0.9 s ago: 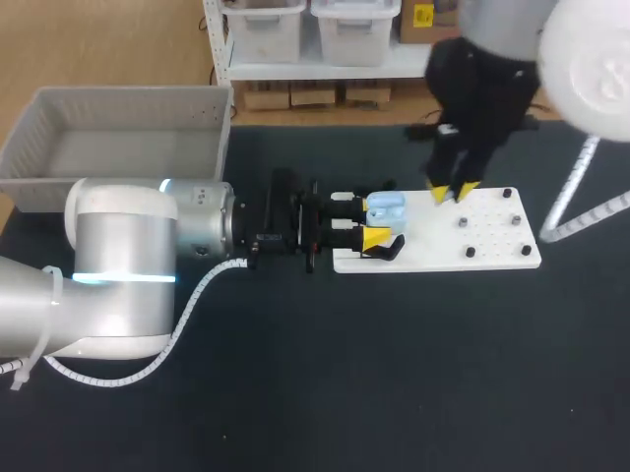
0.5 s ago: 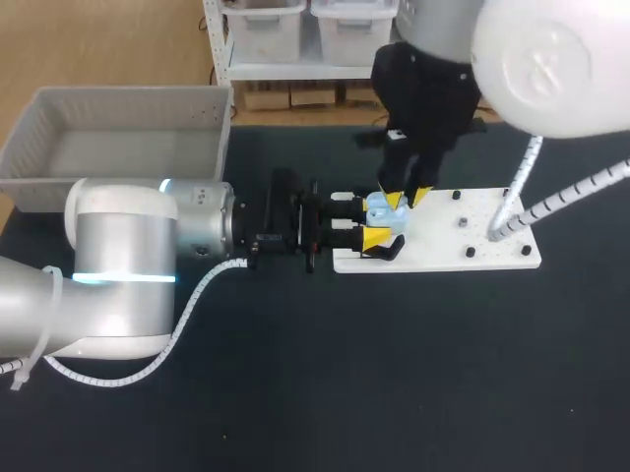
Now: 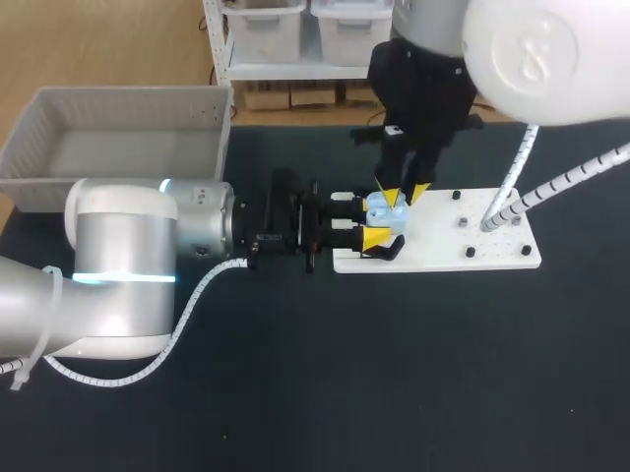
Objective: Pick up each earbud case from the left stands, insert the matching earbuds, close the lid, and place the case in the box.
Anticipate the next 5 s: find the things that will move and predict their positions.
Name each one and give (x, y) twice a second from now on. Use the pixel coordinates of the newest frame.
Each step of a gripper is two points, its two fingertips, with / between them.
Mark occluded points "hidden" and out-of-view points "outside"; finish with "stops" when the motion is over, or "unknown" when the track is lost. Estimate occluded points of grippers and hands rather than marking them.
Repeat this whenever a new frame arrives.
light blue earbud: (400, 202) (394, 205) (391, 205) (388, 206) (385, 208) (383, 209) (381, 210) stops
robot's right gripper: (393, 203)/(406, 200) (387, 207)/(400, 203) (378, 206)/(390, 202) (381, 207)/(392, 203) (378, 211)/(390, 207) (377, 211)/(388, 208) (376, 214)/(387, 210) (358, 205)/(399, 191) (385, 148)/(452, 149) (398, 176)/(462, 178) (397, 194)/(460, 194)

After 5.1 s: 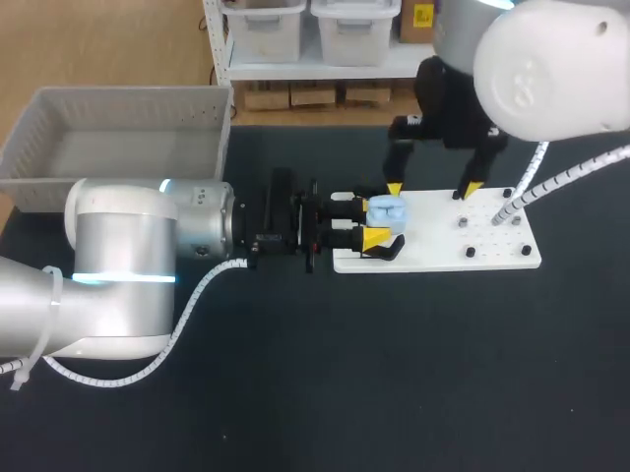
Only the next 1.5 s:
light blue earbud case: (386, 214) (382, 211) (324, 187) (208, 127)
robot's left gripper: (389, 216)/(389, 230) (388, 214)/(389, 229) (332, 184)/(334, 197) (204, 123)/(211, 134)
robot's right gripper: (398, 197)/(461, 195) (393, 169)/(457, 169) (414, 159)/(483, 157) (416, 163)/(486, 160)

